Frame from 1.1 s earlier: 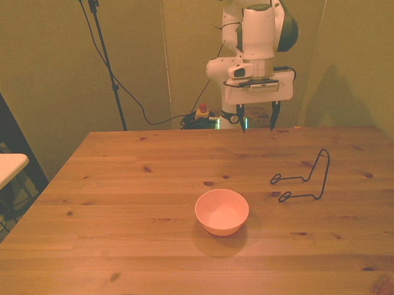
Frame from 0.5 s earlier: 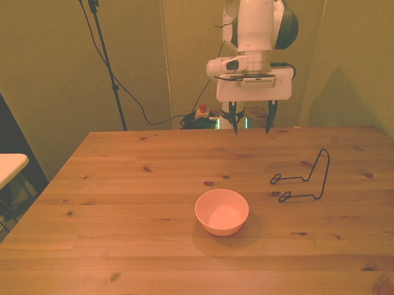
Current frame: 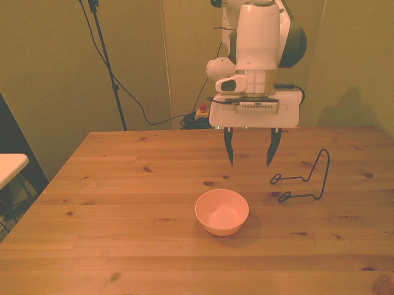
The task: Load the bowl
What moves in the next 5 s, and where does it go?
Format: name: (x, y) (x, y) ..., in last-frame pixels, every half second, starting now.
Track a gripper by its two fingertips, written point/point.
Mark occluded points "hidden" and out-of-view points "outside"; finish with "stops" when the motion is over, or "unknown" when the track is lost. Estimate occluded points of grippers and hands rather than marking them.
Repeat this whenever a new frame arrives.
pink plastic bowl: (222, 212) (222, 212) (222, 212) (220, 212) (215, 211) (211, 208) (230, 193) (265, 164) (289, 157) (296, 161) (302, 165)
robot gripper: (232, 166)/(268, 167) (228, 198)/(266, 201) (227, 216)/(261, 221) (225, 218)/(249, 222) (228, 218)/(238, 220) (229, 212)/(237, 215) (249, 189)/(255, 194) (281, 155)/(289, 159) (303, 144)/(310, 146) (307, 147)/(315, 148) (311, 150)/(319, 149)

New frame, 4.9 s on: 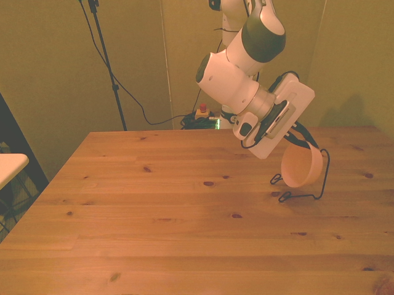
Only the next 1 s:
pink plastic bowl: (302, 164) (303, 168) (303, 173)
robot gripper: (311, 149)/(319, 149) (313, 155)/(320, 152) (316, 160)/(321, 156)

